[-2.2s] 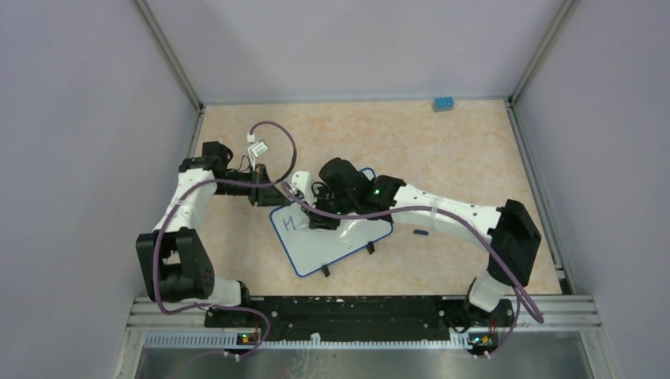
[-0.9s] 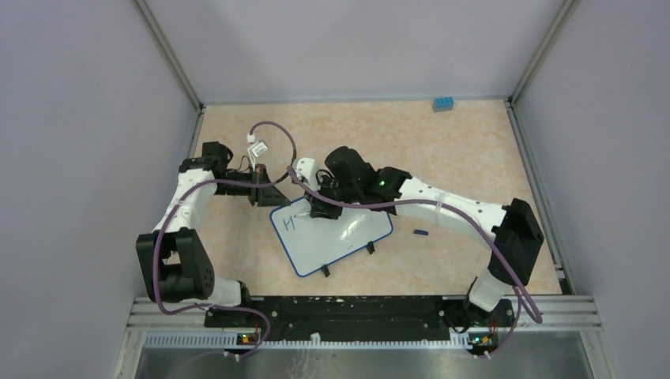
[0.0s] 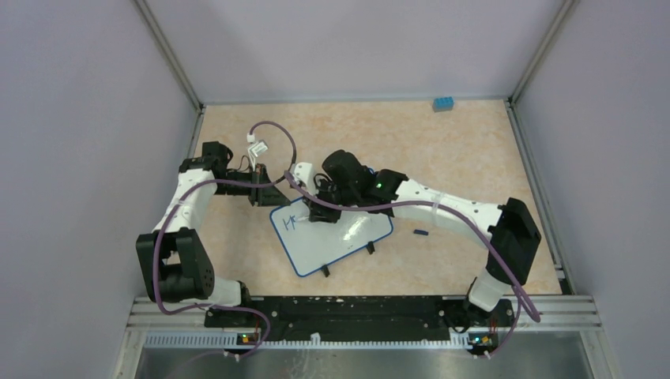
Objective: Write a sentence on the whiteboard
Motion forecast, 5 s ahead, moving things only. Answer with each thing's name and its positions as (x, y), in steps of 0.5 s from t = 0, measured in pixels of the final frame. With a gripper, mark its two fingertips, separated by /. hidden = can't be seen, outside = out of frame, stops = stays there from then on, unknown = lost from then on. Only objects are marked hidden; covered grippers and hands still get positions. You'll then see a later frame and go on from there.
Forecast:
white marker with blue tip: (309, 218) (313, 221) (315, 219) (313, 215) (311, 213) (311, 212) (313, 210) (315, 209) (316, 215) (318, 220) (319, 226)
robot's right gripper: (310, 217)/(310, 216) (315, 219)/(315, 218) (316, 217)/(317, 216) (314, 210)/(314, 209) (311, 211)/(312, 210) (310, 214)/(310, 212) (315, 209)/(316, 208) (316, 208)/(316, 206) (318, 211)/(319, 210) (320, 220)/(320, 219) (321, 226)/(321, 224)

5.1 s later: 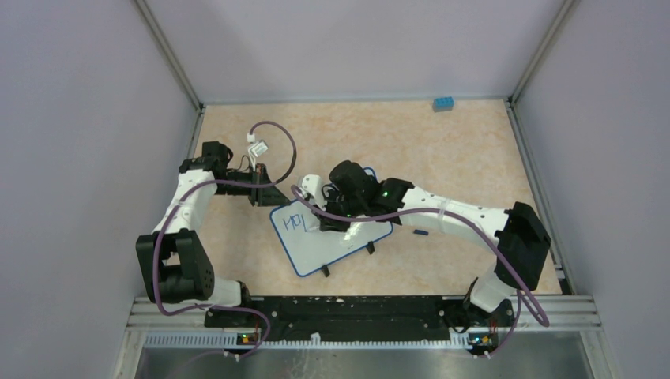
white marker with blue tip: (319, 227) (318, 217) (318, 212) (320, 211) (321, 215) (320, 220) (321, 218) (322, 214) (325, 211) stops
robot's right gripper: (321, 225)/(321, 224) (320, 217)/(320, 216) (319, 210)/(320, 209) (322, 209)/(322, 207) (325, 214)/(325, 213) (321, 219)/(321, 218) (321, 217)/(321, 216) (324, 211)/(324, 210) (327, 209)/(327, 208) (328, 209)/(329, 208) (333, 207)/(334, 206)

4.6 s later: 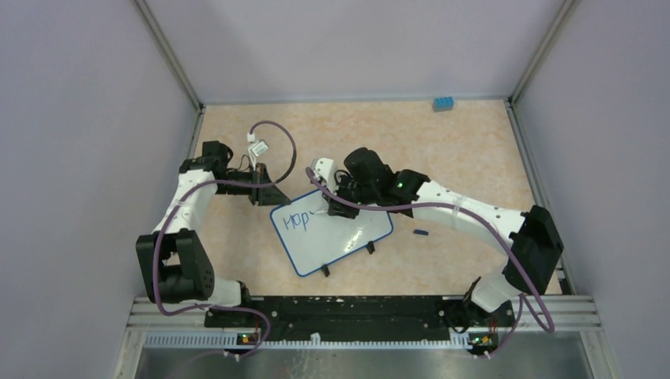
white marker with blue tip: (328, 211) (329, 208) (329, 204) (325, 209) (326, 215) (332, 215) (337, 213) (341, 211) (345, 207) (342, 205) (340, 204)
robot's right gripper: (330, 209)/(330, 208) (333, 207)/(333, 206) (331, 203)/(331, 202) (326, 208)/(327, 207) (328, 212)/(328, 211) (333, 213)/(333, 212) (336, 214)/(336, 213) (343, 210)/(343, 209) (346, 204)/(346, 203) stops

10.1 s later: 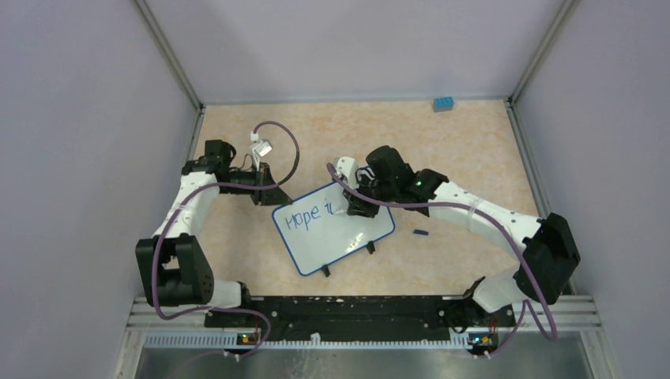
white marker with blue tip: (348, 211) (347, 206) (347, 201) (348, 202) (350, 209) (353, 206) (359, 199) stops
robot's right gripper: (349, 209)/(349, 208) (348, 201)/(348, 200) (349, 199)/(350, 198) (350, 200)/(351, 199) (351, 207)/(352, 206) (354, 205)/(354, 204) (362, 196)/(363, 195) stops

